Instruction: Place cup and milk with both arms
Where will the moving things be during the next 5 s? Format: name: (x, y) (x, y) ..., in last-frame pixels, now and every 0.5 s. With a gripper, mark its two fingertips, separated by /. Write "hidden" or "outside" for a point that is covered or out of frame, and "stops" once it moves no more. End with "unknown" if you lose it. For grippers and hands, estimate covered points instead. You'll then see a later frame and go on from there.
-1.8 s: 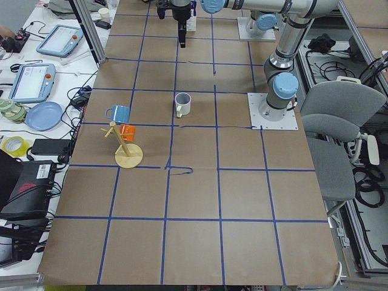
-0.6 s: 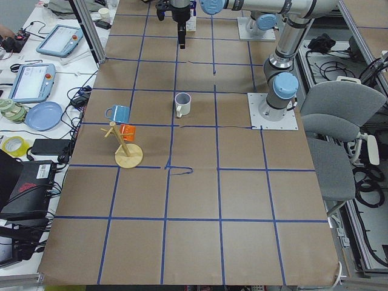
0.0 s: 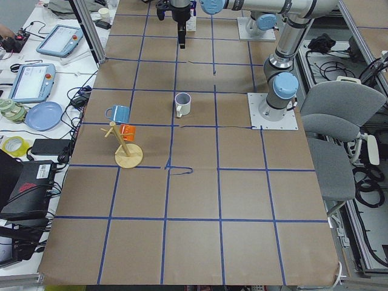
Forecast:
robot's left gripper: (183, 49)/(183, 36) (183, 49)/(183, 36) (183, 49)/(183, 36) (183, 49)/(183, 36) (183, 53)/(183, 40) (183, 64)/(181, 51) (185, 89)/(180, 76) (193, 100)/(187, 87) (188, 108)/(183, 96) (189, 112)/(184, 99) (189, 110)/(186, 103)

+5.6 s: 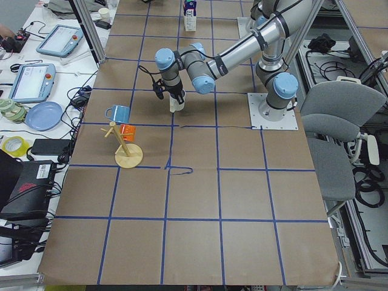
white mug: (176, 102) (173, 87) (169, 72) (166, 57) (169, 56) stops
robot's left gripper: (182, 104)/(182, 103) (171, 86)/(171, 86) (168, 66)/(168, 65) (172, 56)/(172, 56) (176, 53)/(175, 53) (178, 55)/(177, 55) (178, 54)/(172, 49) (173, 51)/(165, 41) (169, 53)/(164, 41) (170, 56)/(166, 45) (173, 58)/(169, 46)
robot's right gripper: outside outside outside outside outside outside outside outside (188, 3)/outside (192, 8)/(191, 1) (192, 7)/(192, 4)

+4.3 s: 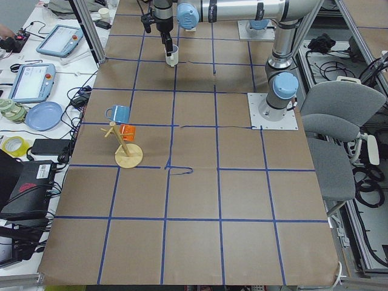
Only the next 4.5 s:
blue and white milk carton: (190, 16) (186, 15) (182, 15) (176, 21) (169, 30) (166, 34) (168, 35) stops
robot's left gripper: (169, 56)/(165, 45) (172, 57)/(167, 45) (176, 59)/(171, 47) (177, 58)/(172, 46) (177, 56)/(173, 44) (177, 56)/(176, 44) (178, 55)/(177, 43) (178, 54)/(177, 42) (179, 52)/(178, 39) (179, 52)/(179, 40)
robot's right gripper: (192, 7)/outside (192, 7)/(192, 4) (188, 5)/(188, 2) (172, 9)/(172, 6) (167, 23)/(168, 20) (172, 30)/(172, 26) (172, 29)/(172, 24) (169, 11)/(170, 3) outside outside

